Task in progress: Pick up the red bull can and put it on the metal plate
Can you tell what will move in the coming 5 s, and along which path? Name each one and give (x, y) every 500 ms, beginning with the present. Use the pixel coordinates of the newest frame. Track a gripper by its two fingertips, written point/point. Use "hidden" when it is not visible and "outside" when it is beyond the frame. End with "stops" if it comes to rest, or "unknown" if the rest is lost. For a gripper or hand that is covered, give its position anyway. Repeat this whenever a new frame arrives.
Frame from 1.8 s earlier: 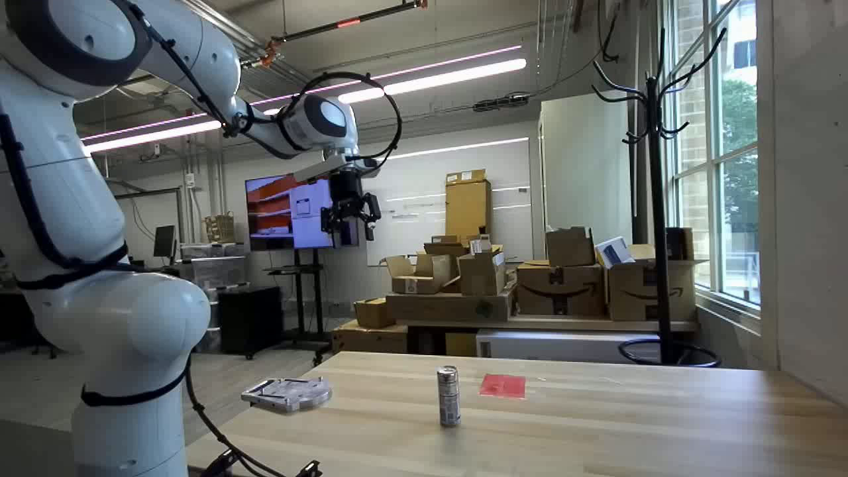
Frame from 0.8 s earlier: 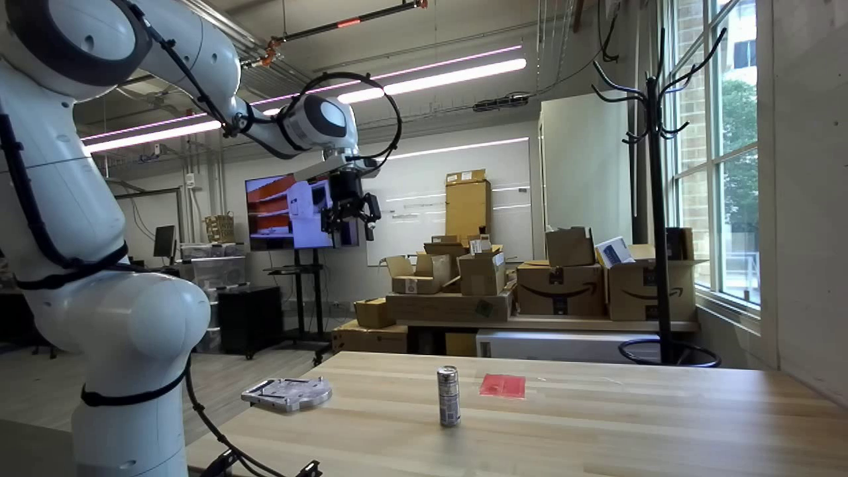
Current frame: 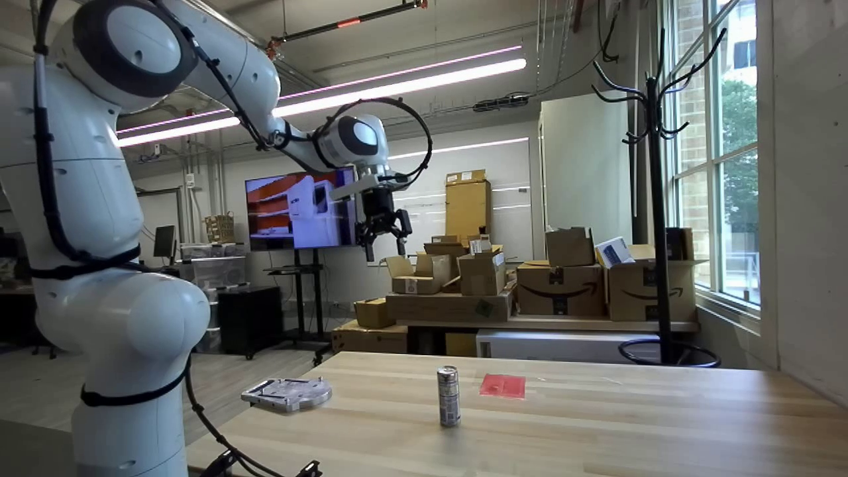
gripper: (402, 255)/(372, 262) (430, 278)/(401, 283) (441, 309)/(413, 311) (453, 335)/(425, 334) (450, 351)/(422, 348) (455, 357)/(427, 354) (460, 369)/(433, 366) (465, 378)/(438, 374) stops

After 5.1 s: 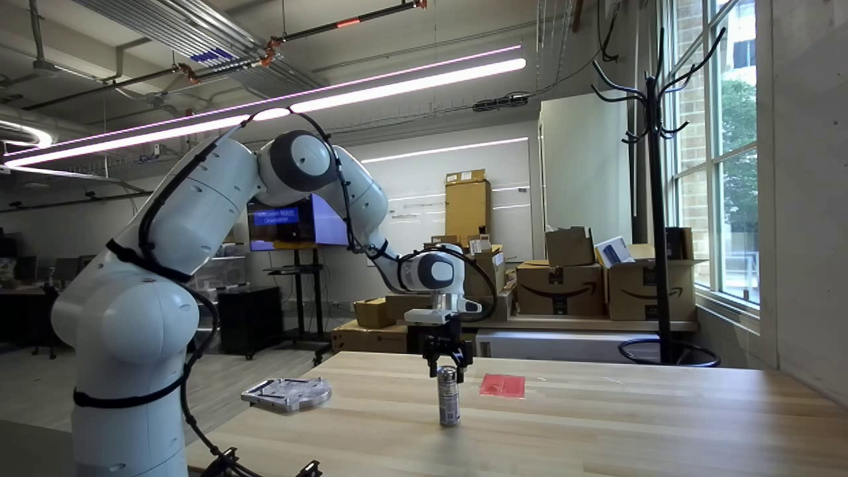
silver Red Bull can: (448, 396) (447, 393) (443, 385) (416, 350) (388, 315) (353, 314) (319, 313) (304, 326) (300, 339) (295, 344) (294, 354)
gripper: (460, 383)/(434, 379) (454, 389)/(437, 386) (453, 380)/(437, 377) (439, 337)/(423, 337) (398, 308)/(381, 310) (356, 301)/(339, 305) (325, 302)/(308, 307) (311, 317)/(294, 322) (310, 329)/(292, 335) (303, 333)/(285, 338) (303, 346)/(286, 350)

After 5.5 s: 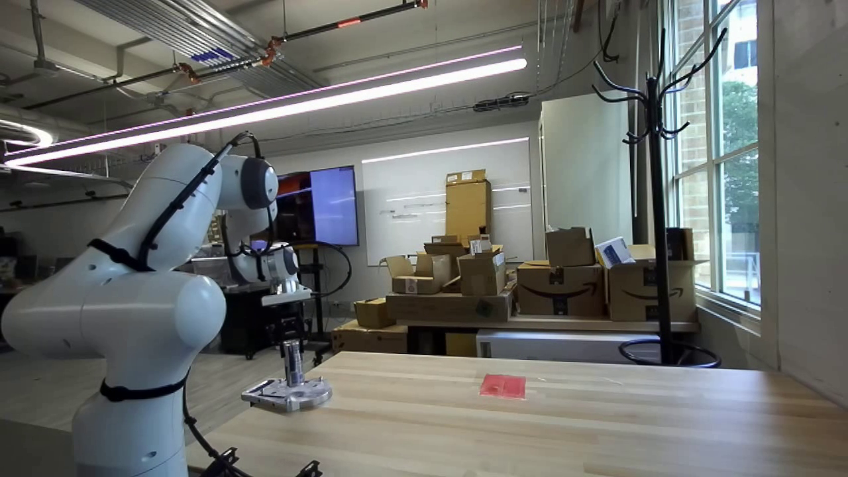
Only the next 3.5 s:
gripper: (303, 353)/(285, 357) (302, 355)/(284, 359) (302, 358)/(284, 361) (312, 349)/(284, 354) (327, 322)/(299, 327) (347, 302)/(320, 308) (372, 294)/(344, 297) (376, 287)/(347, 289)

